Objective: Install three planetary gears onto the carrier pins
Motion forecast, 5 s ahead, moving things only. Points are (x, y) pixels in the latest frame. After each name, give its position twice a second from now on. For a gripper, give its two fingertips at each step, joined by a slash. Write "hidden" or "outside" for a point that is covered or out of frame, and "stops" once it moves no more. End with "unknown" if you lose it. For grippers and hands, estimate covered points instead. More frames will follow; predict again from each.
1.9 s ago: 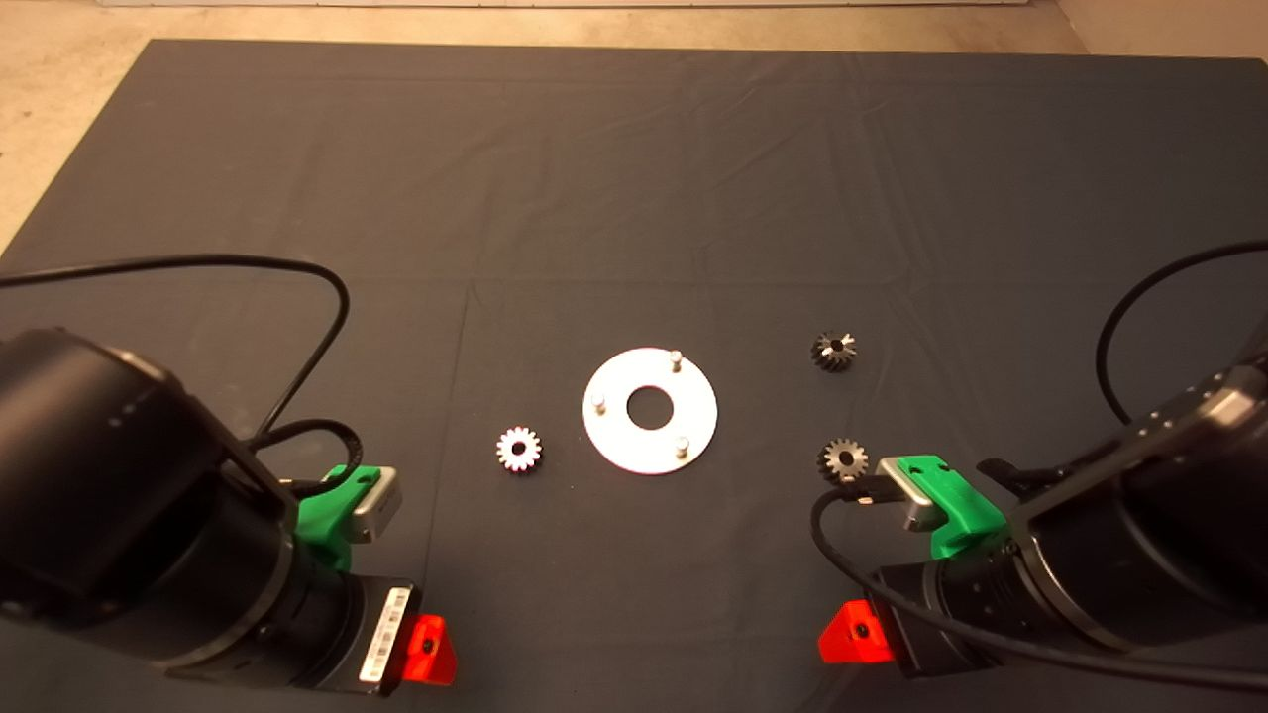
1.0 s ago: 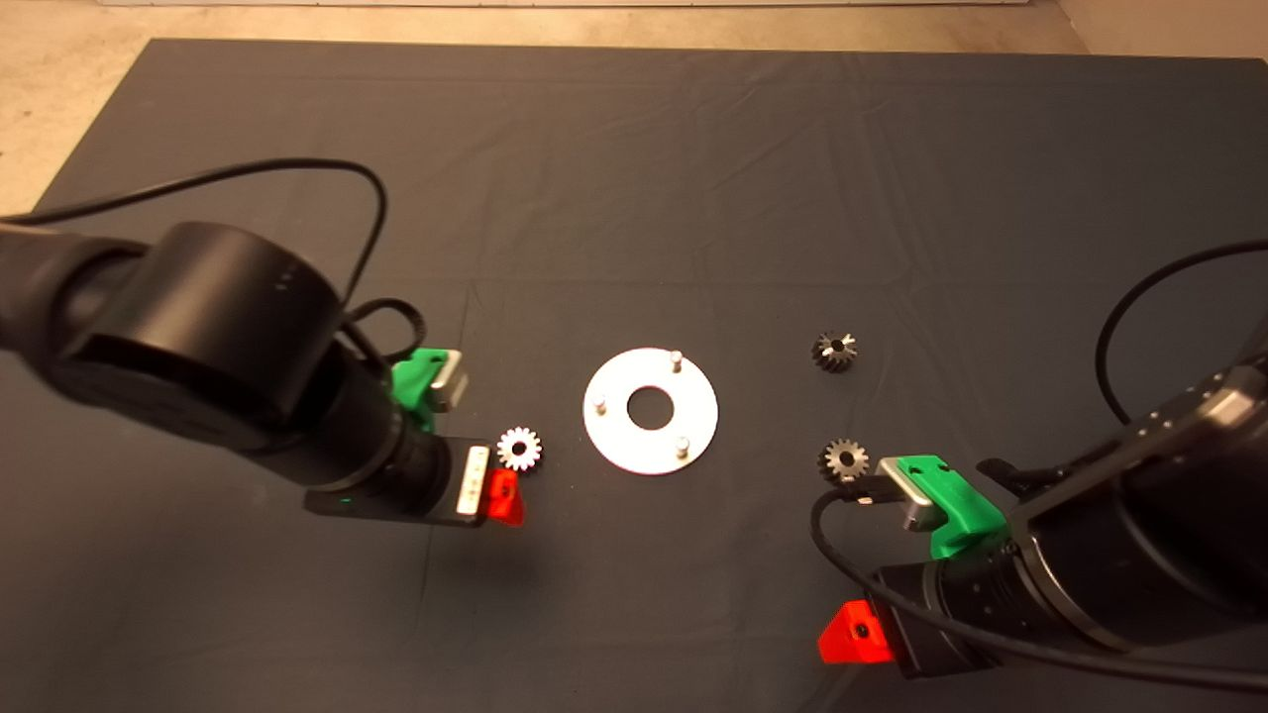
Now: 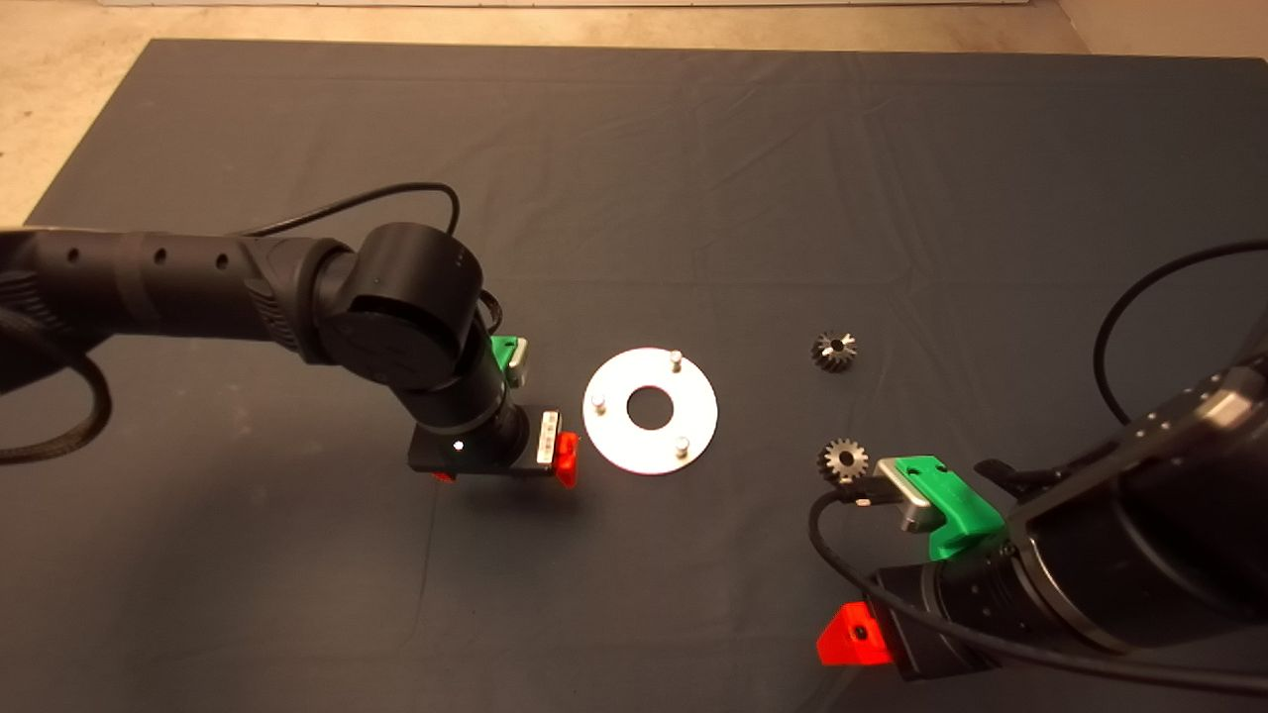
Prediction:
robot's left gripper: (463, 480)/(562, 478) (463, 457)/(559, 456) (473, 473)/(565, 471) (486, 466)/(567, 462) (488, 467)/(561, 462) (495, 470)/(558, 467) (511, 471)/(566, 469) (513, 470)/(562, 468) (512, 465)/(561, 459) (513, 463)/(556, 456) (495, 426)/(534, 420)

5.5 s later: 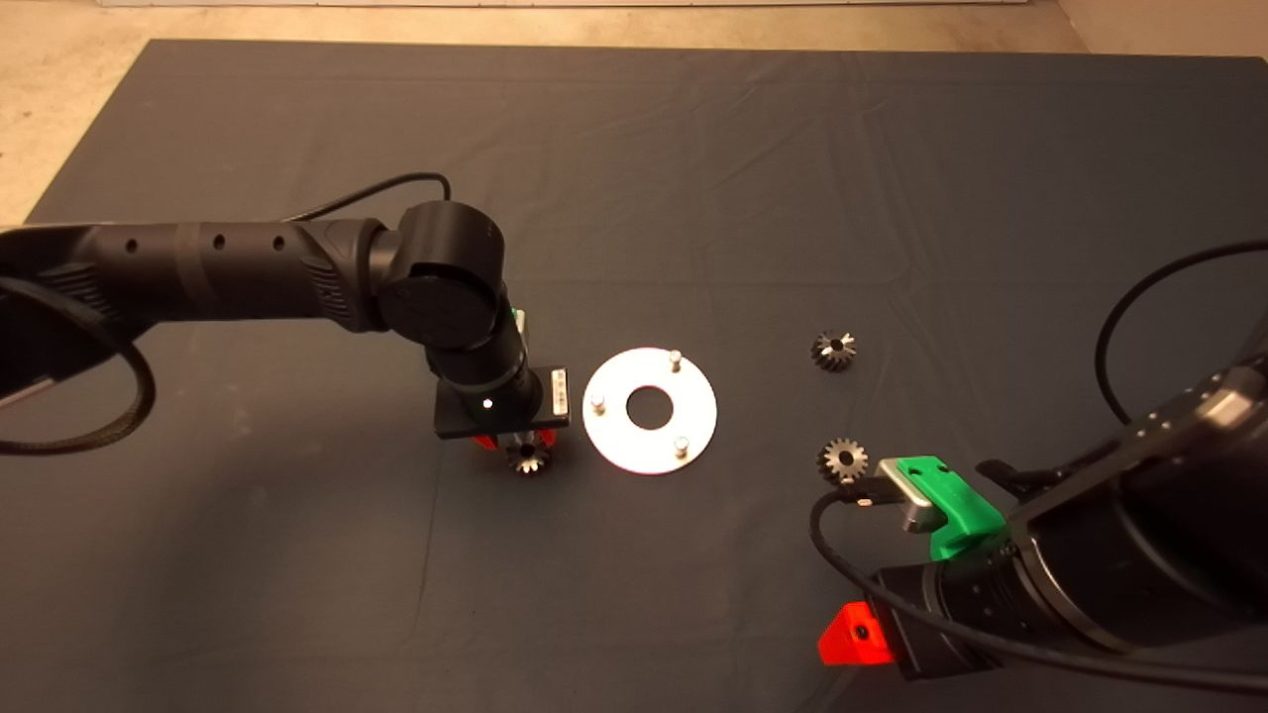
robot's left gripper: (501, 444)/(542, 437) (501, 447)/(545, 440) (500, 448)/(548, 440) (499, 448)/(549, 440) (502, 449)/(556, 440) (505, 462)/(559, 454) (505, 468)/(559, 460) (502, 465)/(555, 458) (514, 474)/(563, 467) (522, 469)/(565, 463) (525, 464)/(560, 459)

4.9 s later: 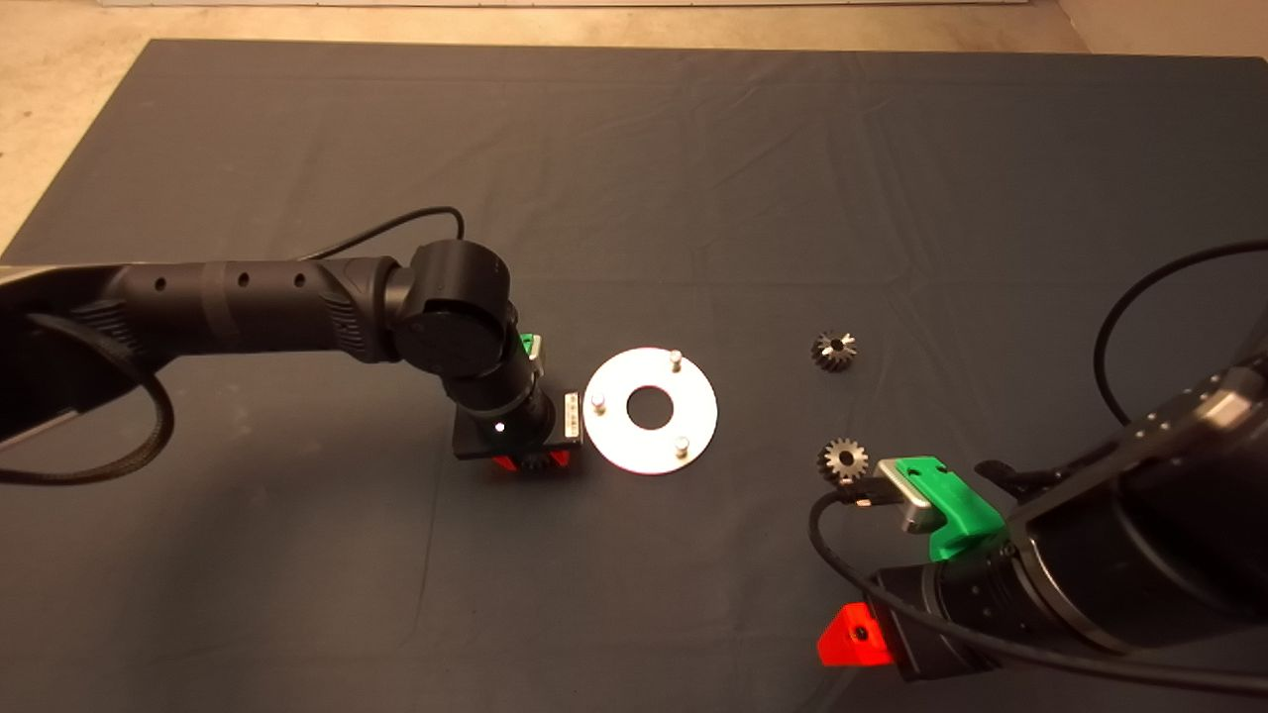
silver toothed gear: (533, 454) (535, 454) (529, 454) (511, 453) (517, 410) (517, 411) (547, 398) (565, 397) (582, 397) stops
robot's left gripper: (524, 466)/(561, 460) (526, 462)/(559, 457) (521, 460)/(551, 456) (503, 465)/(534, 463) (509, 422)/(541, 423) (507, 420)/(539, 423) (536, 410)/(568, 412) (563, 401)/(594, 400) (566, 406)/(598, 404) (585, 406)/(617, 405) (582, 406)/(613, 405)
robot's right gripper: (835, 656)/(956, 642) (835, 656)/(956, 642) (835, 656)/(956, 642) (837, 655)/(958, 642) (842, 651)/(964, 641) (865, 630)/(989, 633) (881, 620)/(1006, 627) stops

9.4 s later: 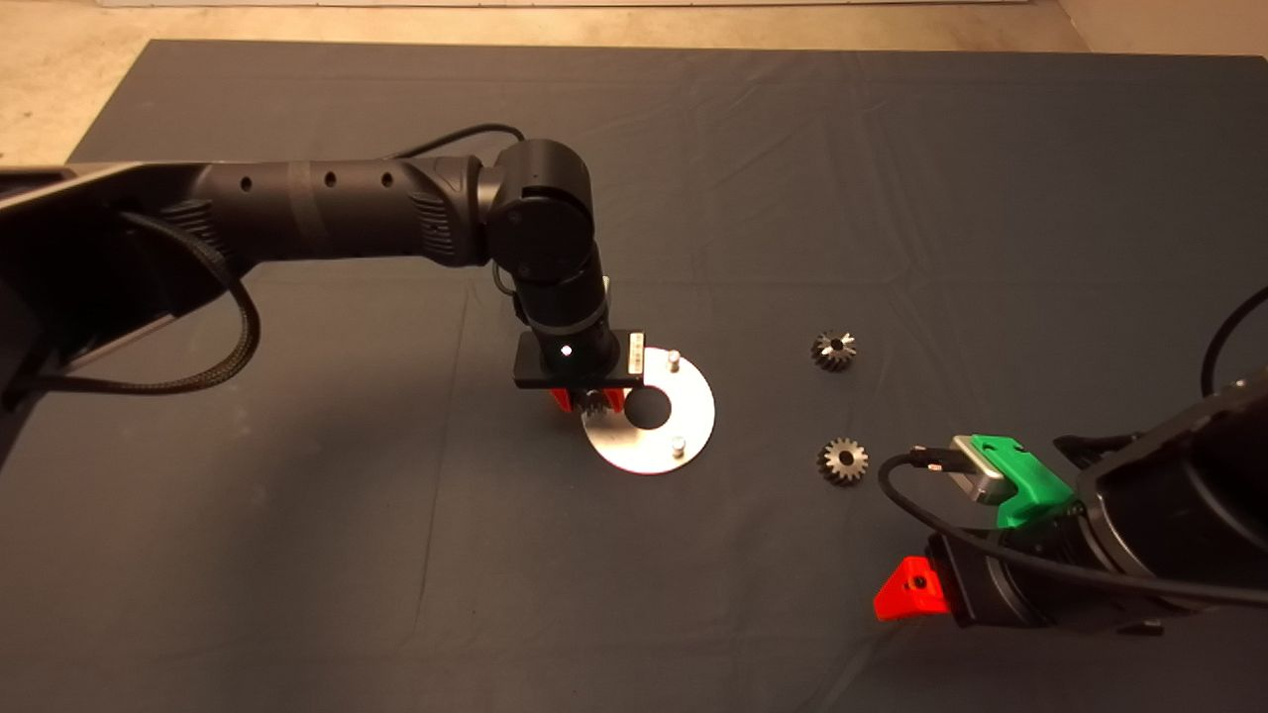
robot's left gripper: (581, 409)/(611, 408) (582, 410)/(611, 409) (579, 411)/(613, 410) (555, 429)/(603, 427) (400, 521)/(471, 520) (290, 621)/(387, 613) (265, 630)/(365, 617) stops
robot's right gripper: (890, 613)/(1015, 624) (890, 613)/(1015, 624) (890, 613)/(1015, 624) (890, 613)/(1016, 624) (903, 548)/(1011, 541) (892, 442)/(979, 420) (851, 384)/(929, 357) (836, 357)/(913, 332) (816, 360)/(889, 335) (815, 364)/(885, 343) (817, 380)/(883, 362)

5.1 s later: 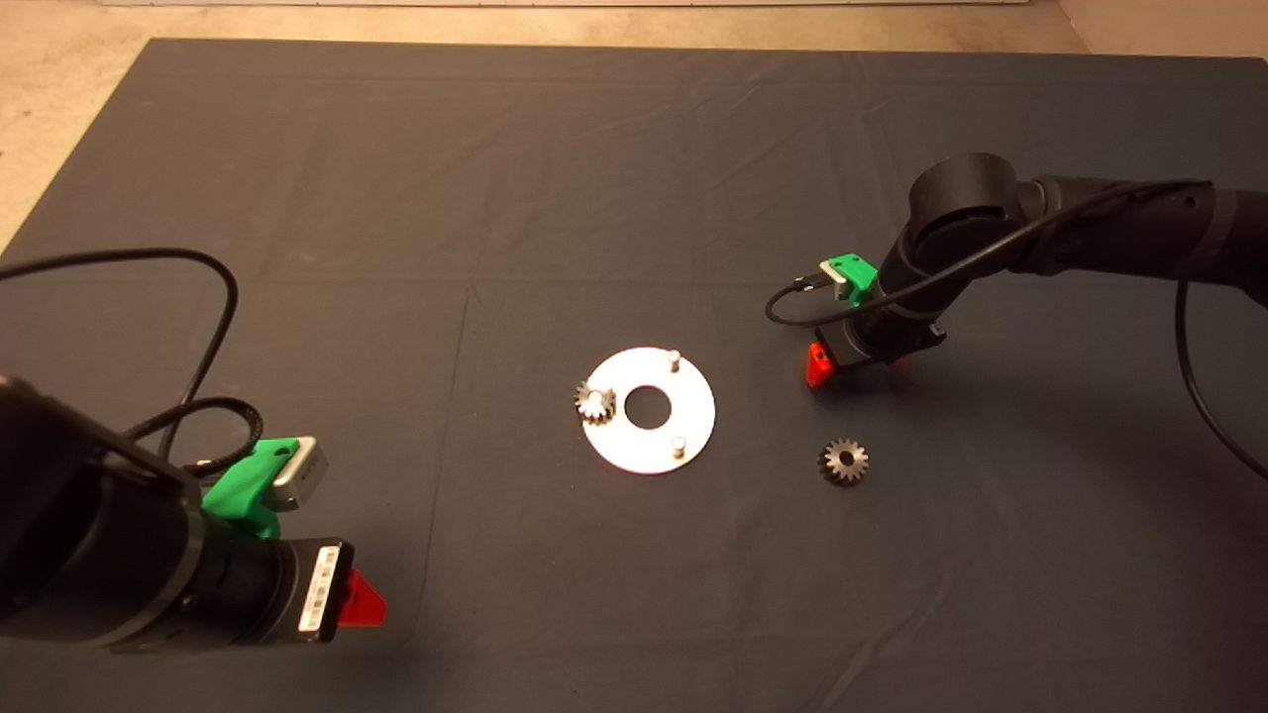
dark metal gear: hidden (834, 351) (834, 351) (835, 350) (837, 349) (838, 349) (838, 349) (839, 349) (841, 348) (837, 343) (798, 336)
robot's left gripper: (267, 632)/(366, 619) (267, 632)/(366, 619) (269, 648)/(368, 636) (270, 650)/(369, 639) (271, 650)/(371, 638) (277, 649)/(376, 639) stops
robot's right gripper: (819, 380)/(885, 362) (833, 372)/(900, 358) (824, 359)/(891, 347) (822, 350)/(883, 342) (816, 348)/(868, 343) (817, 348)/(866, 343) (813, 346)/(858, 342) (813, 353)/(852, 350) (819, 352)/(851, 350) (819, 352)/(850, 350) (793, 331)/(824, 328)

